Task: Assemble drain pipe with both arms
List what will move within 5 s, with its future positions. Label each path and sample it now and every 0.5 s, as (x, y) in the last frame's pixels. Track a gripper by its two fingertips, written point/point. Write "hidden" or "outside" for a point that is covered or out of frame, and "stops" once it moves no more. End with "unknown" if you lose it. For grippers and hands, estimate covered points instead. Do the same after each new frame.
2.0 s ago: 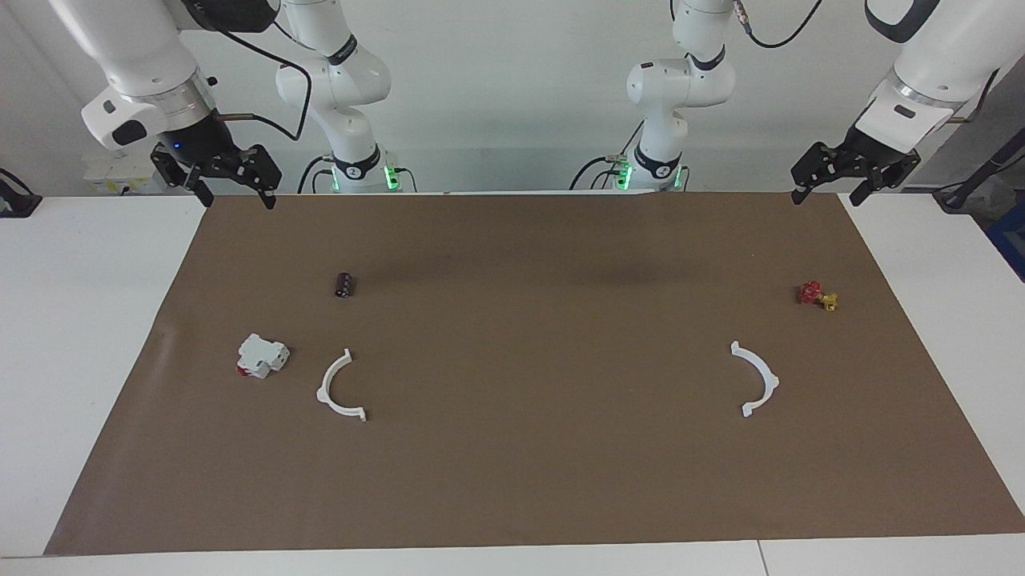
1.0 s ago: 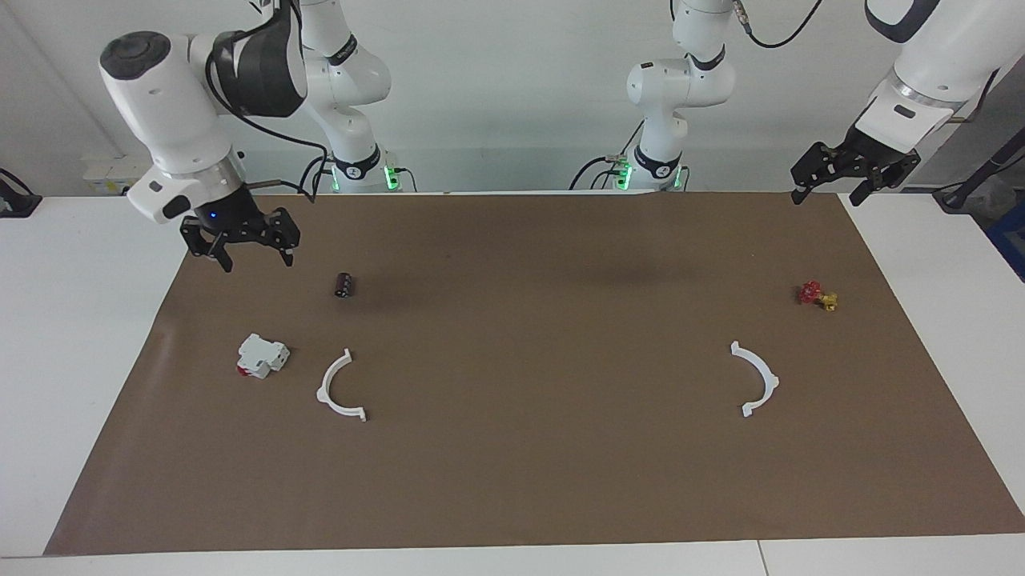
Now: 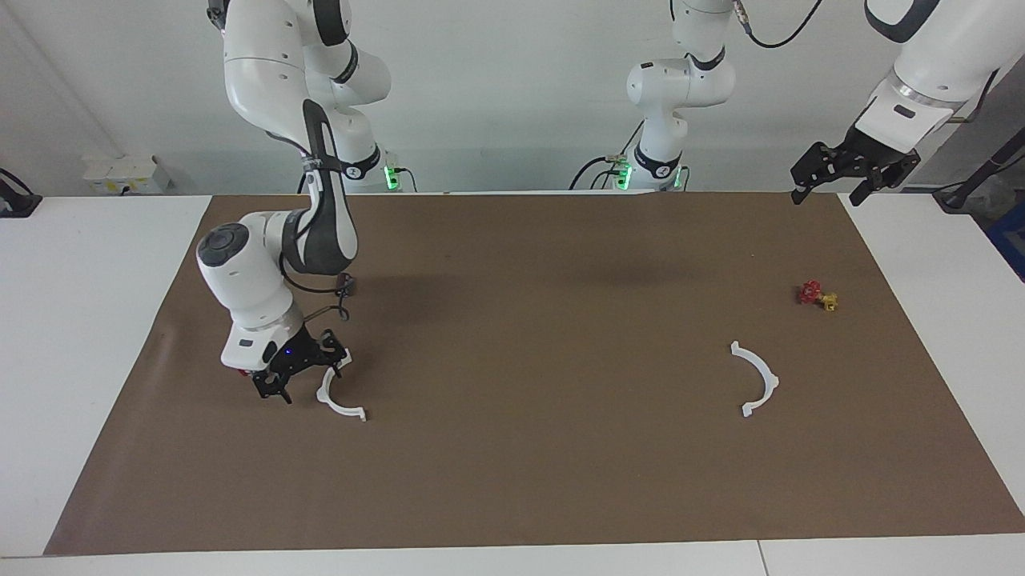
white half-ring pipe clamp: (336, 387) (336, 387) (338, 387) (362, 360) (445, 339) (501, 333) stops
robot's left gripper: (801, 199)/(855, 200) (801, 199)/(855, 200) (801, 199)/(855, 200) (801, 199)/(855, 200) (801, 199)/(855, 200) (801, 199)/(855, 200) (801, 199)/(855, 200) (799, 211)/(854, 212) (782, 260)/(833, 260) (775, 315)/(822, 313) (759, 355)/(804, 353)
robot's right gripper: (291, 401)/(337, 378) (306, 414)/(345, 394) (323, 407)/(333, 401) (340, 381)/(350, 377) (430, 348)/(440, 346) (488, 347)/(497, 344) (498, 346)/(507, 343) (494, 346)/(503, 344) (494, 347)/(503, 344) (482, 349)/(517, 339) (410, 349)/(460, 342)

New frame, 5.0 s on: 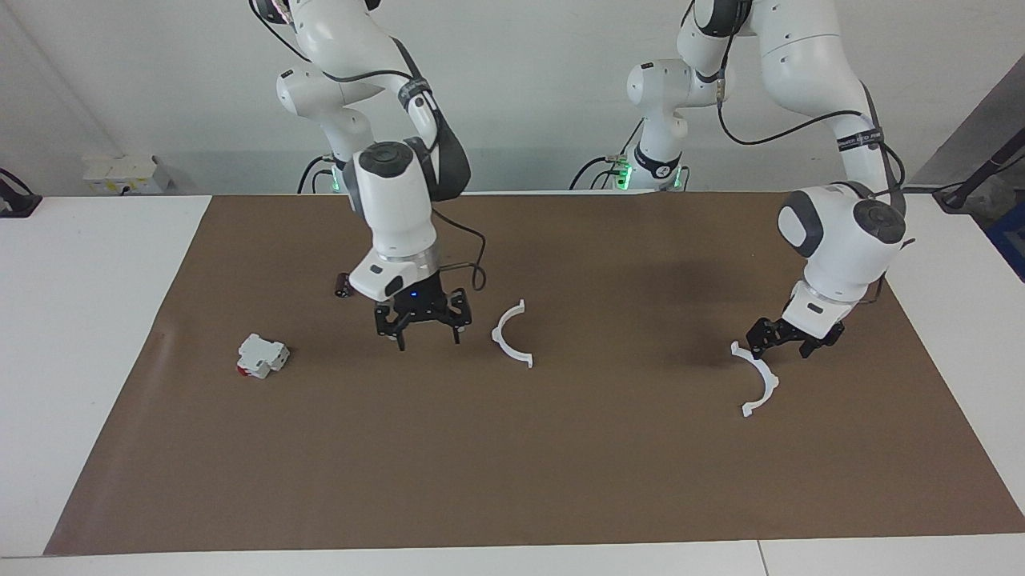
white half-ring pipe clamp: (759, 378) (759, 378) (759, 378) (759, 378) (758, 381) (723, 371) (634, 358) (583, 343) (563, 334) (555, 332) (551, 331)
robot's left gripper: (760, 353)/(805, 351) (757, 375)/(801, 373) (759, 379)/(798, 377) (760, 380)/(794, 378) (768, 382)/(778, 382) (724, 374)/(734, 375) (639, 362)/(648, 362) (587, 345)/(596, 345) (571, 337)/(580, 337) (563, 335)/(572, 335) (560, 333)/(568, 333)
robot's right gripper: (417, 350)/(466, 342) (309, 327)/(364, 330) (239, 258)/(294, 264) (214, 211)/(270, 215) (199, 207)/(256, 213) stops

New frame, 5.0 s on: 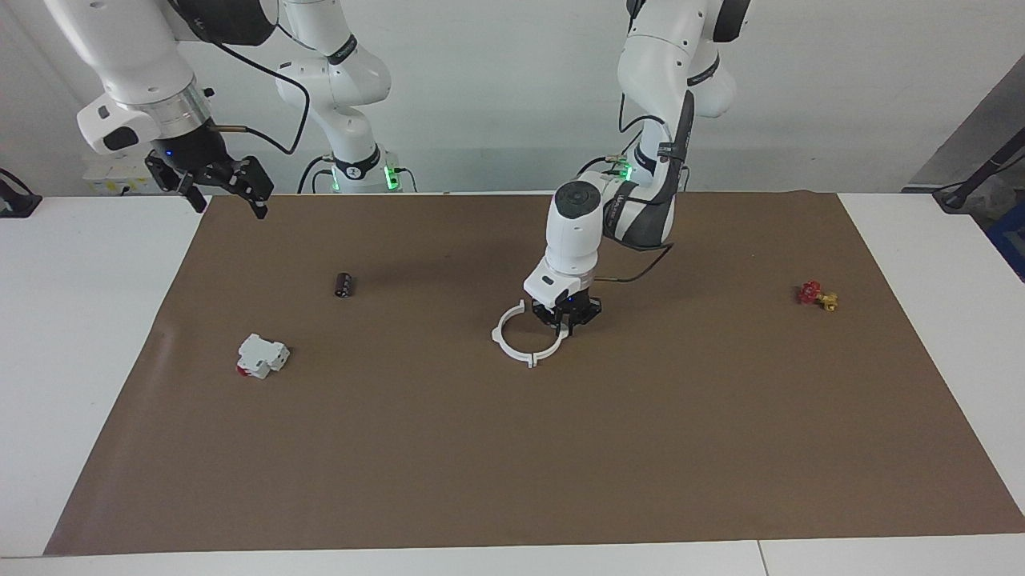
robot's left gripper: (559, 333)/(568, 333) (554, 331)/(564, 331) (553, 331)/(562, 331) (553, 334)/(562, 333) (553, 334)/(562, 333) (553, 334)/(561, 333) (552, 334)/(561, 333) (538, 333)/(575, 329) (548, 319)/(590, 314) (615, 306)/(658, 302) (683, 293)/(729, 290)

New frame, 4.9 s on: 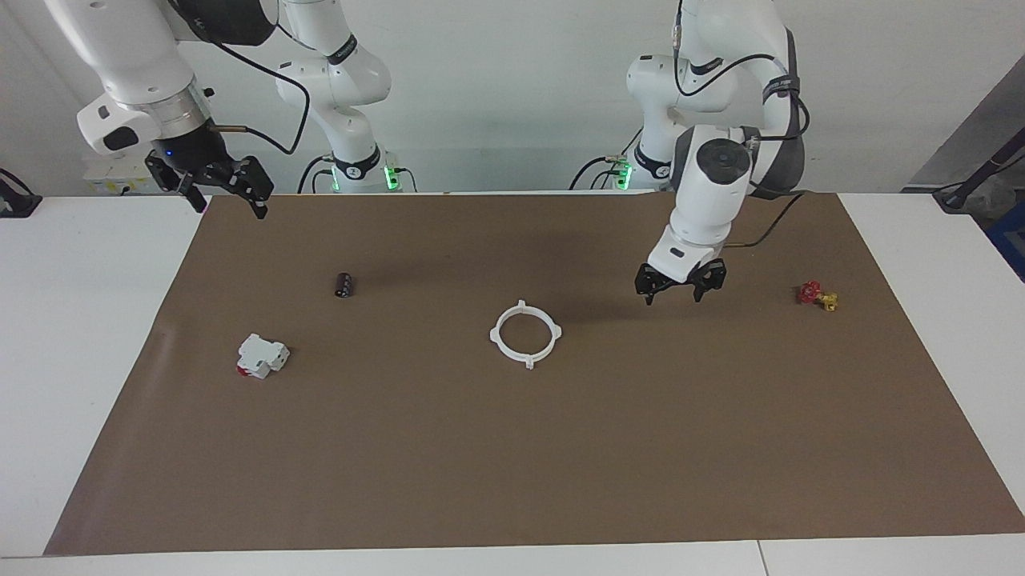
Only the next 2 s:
robot's left gripper: (673, 297)/(718, 293) (726, 272)/(774, 273) (782, 234)/(837, 235) (801, 210)/(858, 211) (798, 212)/(855, 213)

